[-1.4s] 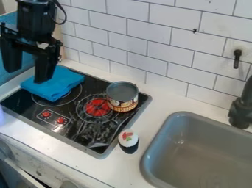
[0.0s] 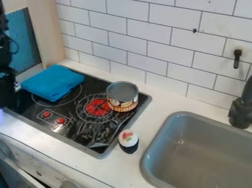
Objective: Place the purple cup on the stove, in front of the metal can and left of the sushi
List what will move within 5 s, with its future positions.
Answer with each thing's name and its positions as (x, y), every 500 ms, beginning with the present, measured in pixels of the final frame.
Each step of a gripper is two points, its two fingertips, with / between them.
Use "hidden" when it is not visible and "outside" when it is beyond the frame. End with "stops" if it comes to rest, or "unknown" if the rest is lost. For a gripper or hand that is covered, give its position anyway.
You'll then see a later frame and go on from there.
purple cup: (0, 114) (0, 114) (0, 114) (0, 114) (0, 114) (0, 108) (15, 85) (57, 72) (76, 93) (83, 117) (87, 123)
black robot gripper: (0, 97)/(1, 108) (0, 98)/(1, 108) (0, 101)/(0, 112) (0, 107)/(1, 115) (0, 111)/(3, 116) (0, 105)/(3, 109) (18, 84)/(22, 88) (60, 73)/(66, 77) (79, 93)/(84, 97) (87, 118)/(92, 123) (92, 127)/(98, 133)

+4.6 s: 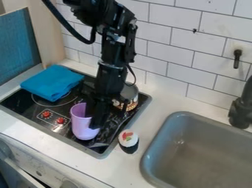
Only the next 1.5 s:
black robot gripper: (88, 123)/(94, 128) (92, 126)/(100, 134) (92, 122)/(108, 136) (78, 109)/(104, 120)

